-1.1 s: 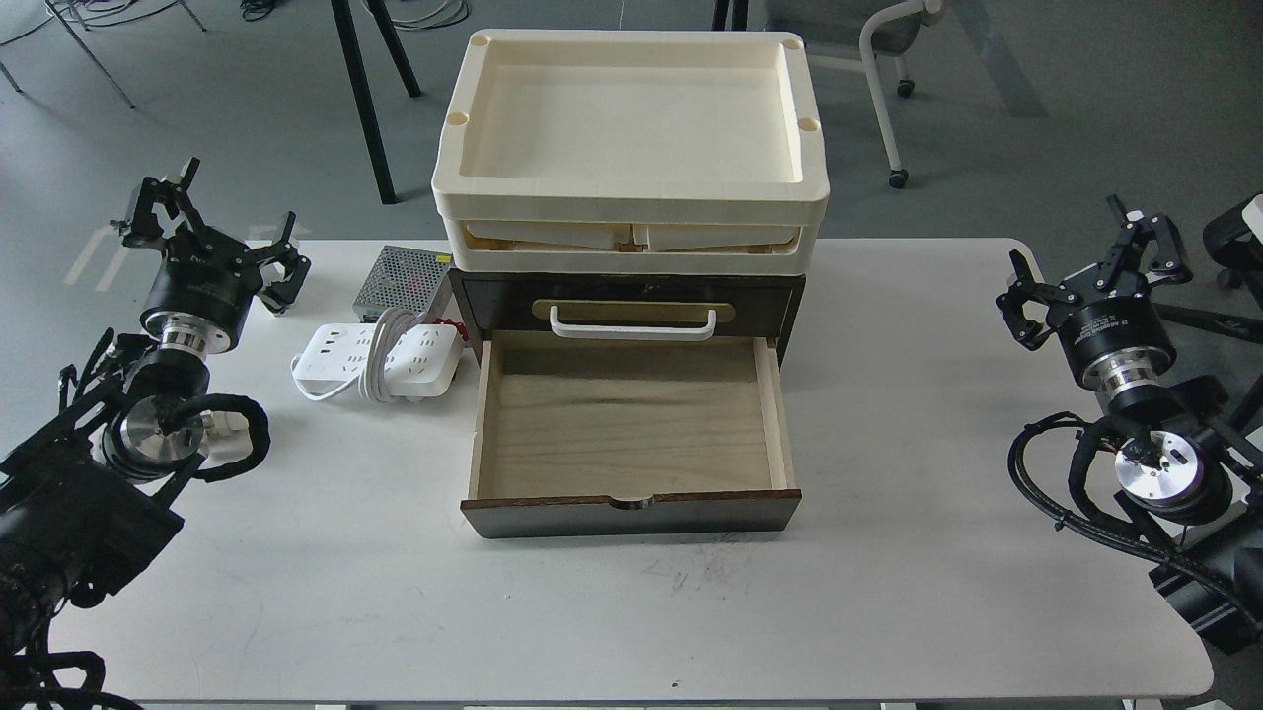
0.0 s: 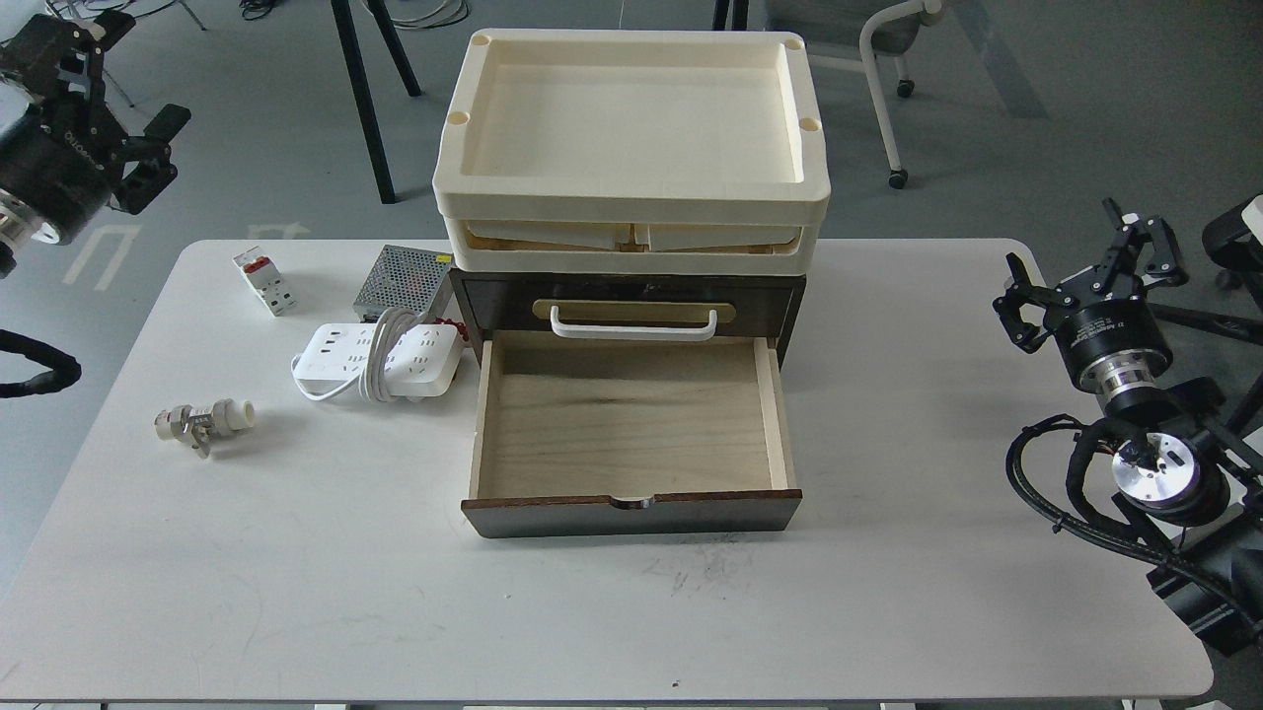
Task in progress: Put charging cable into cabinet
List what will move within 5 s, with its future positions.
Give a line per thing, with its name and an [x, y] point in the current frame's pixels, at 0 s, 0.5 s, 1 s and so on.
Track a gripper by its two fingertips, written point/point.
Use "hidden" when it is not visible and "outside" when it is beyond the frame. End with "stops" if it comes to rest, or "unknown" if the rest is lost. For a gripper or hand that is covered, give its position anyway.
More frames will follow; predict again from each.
white power strip with wrapped cable: [377, 359] [377, 359] [377, 359] [379, 359] [380, 356] [375, 337] [344, 286] [226, 178] hidden [770, 256] [746, 373]
robot's left gripper: [133, 27]/[188, 115] [255, 177]/[196, 199] [378, 308]/[318, 299] [415, 341]/[368, 332] [391, 353]/[383, 351] [383, 337]/[383, 337] [339, 276]/[339, 276] [202, 137]/[202, 137] outside [718, 194]/[718, 194] [735, 477]/[735, 477]

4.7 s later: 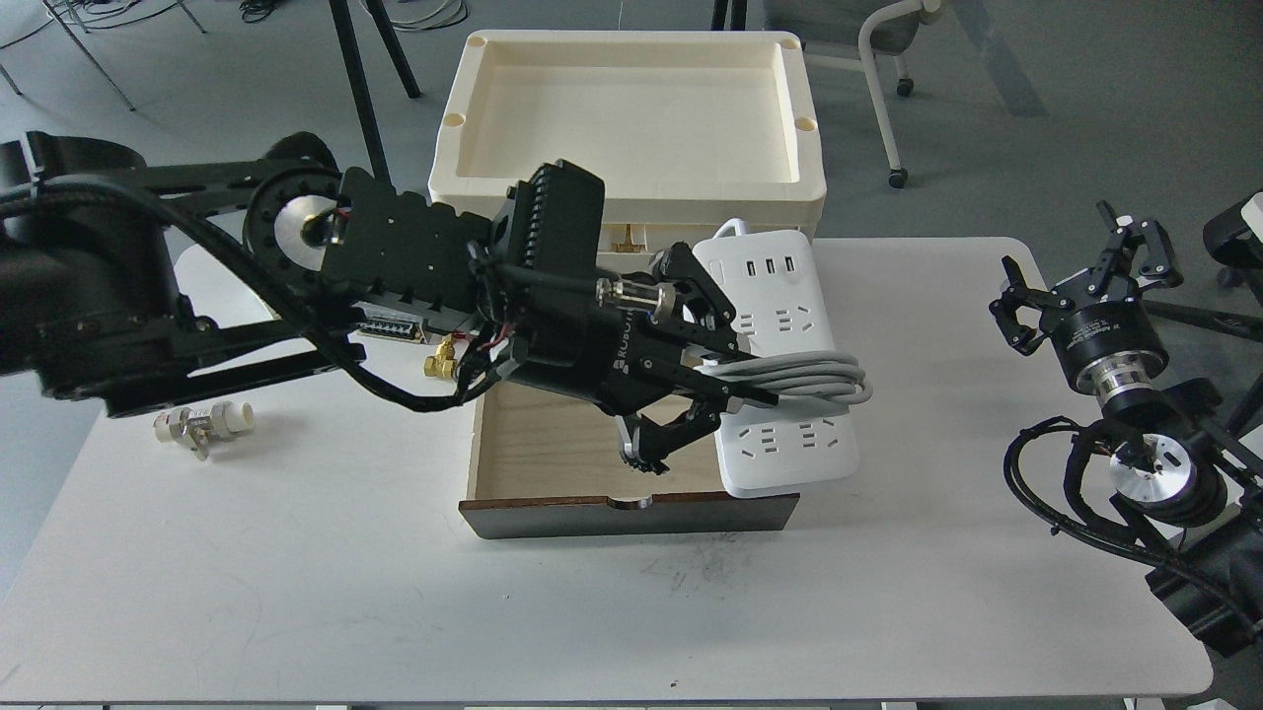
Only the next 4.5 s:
white power strip with wrapped cable: [776, 363] [716, 384] [656, 405] [626, 410] [607, 408] [587, 406] [582, 420] stops
robot's left gripper: [772, 375]/[772, 375] [704, 466]/[704, 466] [638, 400]/[638, 400] [627, 393]/[627, 393] [605, 403]/[605, 402] [584, 402]/[567, 376] [633, 442]/[603, 383] [576, 169]/[543, 175] outside [158, 106]/[254, 156]

